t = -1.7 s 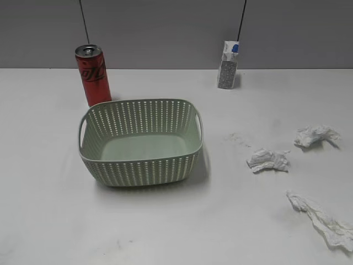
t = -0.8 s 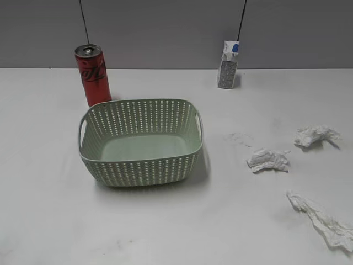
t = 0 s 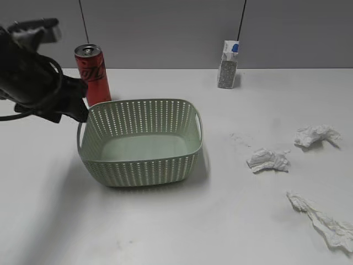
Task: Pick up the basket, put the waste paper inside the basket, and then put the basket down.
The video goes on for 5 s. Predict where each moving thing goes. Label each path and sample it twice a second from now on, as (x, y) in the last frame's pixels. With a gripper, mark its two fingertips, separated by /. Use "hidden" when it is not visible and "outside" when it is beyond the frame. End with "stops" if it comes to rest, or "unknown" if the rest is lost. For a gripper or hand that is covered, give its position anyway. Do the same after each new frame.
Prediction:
green perforated plastic basket: (141, 142) (134, 140) (128, 137) (122, 135) (120, 133) (120, 132) (120, 131) (121, 129) (121, 127) (121, 132) (121, 138)
crumpled white tissue: (317, 136) (317, 136) (317, 136) (317, 136) (317, 136) (317, 136) (262, 133) (205, 130) (148, 127) (132, 137) (120, 148)
robot's left gripper: (62, 118)/(84, 119) (81, 153)/(99, 152) (87, 141)/(87, 141) (75, 135)/(75, 135) (72, 131)/(73, 131) (72, 131)/(73, 131) (72, 131)/(73, 131) (73, 129)/(73, 129) (74, 128)/(74, 128) (74, 128)/(74, 128) (75, 142)/(75, 142)
robot's right gripper: outside outside outside outside outside (309, 118)/(339, 124) (307, 132)/(313, 133) (250, 69)/(250, 69) (148, 90)/(171, 80) (254, 83)/(285, 76) (258, 160)/(284, 155)

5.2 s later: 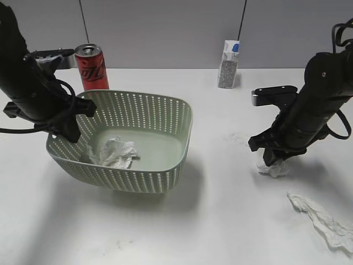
green perforated plastic basket: (121, 141) (121, 141) (121, 143) (120, 145) (120, 145) (120, 145) (121, 144) (123, 141) (163, 109) (178, 112) (179, 116)
crumpled white tissue: (114, 153) (113, 154) (110, 156) (107, 158) (107, 158) (107, 158) (107, 158) (108, 156) (148, 125) (162, 124) (160, 125)
crumpled white tissue: (273, 165) (197, 131) (150, 131) (153, 164) (142, 171) (142, 171) (141, 170) (137, 168) (174, 133) (185, 130) (183, 130)
long twisted white tissue: (323, 222) (323, 222) (323, 222) (323, 222) (322, 218) (298, 181) (179, 64) (143, 132) (168, 116) (176, 118) (174, 120)
robot's left gripper: (77, 139)/(77, 139) (77, 140)/(77, 140) (76, 140)/(77, 140) (75, 142)/(76, 142) (75, 142)/(75, 142) (75, 142)/(75, 142) (75, 142)/(75, 142) (75, 142)/(76, 142) (116, 106)/(117, 106) (133, 116)/(135, 116) (117, 118)/(148, 114)
robot's right gripper: (266, 161)/(274, 160) (207, 67)/(208, 67) (132, 106)/(161, 93) (272, 141)/(302, 131) (299, 225)/(325, 213) (291, 163)/(292, 163) (149, 53)/(154, 51) (144, 56)/(176, 41) outside outside outside

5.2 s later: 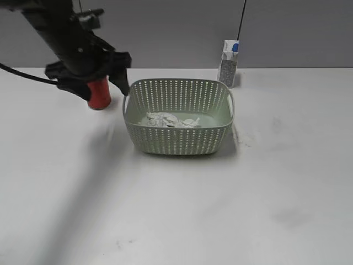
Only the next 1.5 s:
robot's left gripper: (98, 102)/(131, 98) outside outside outside

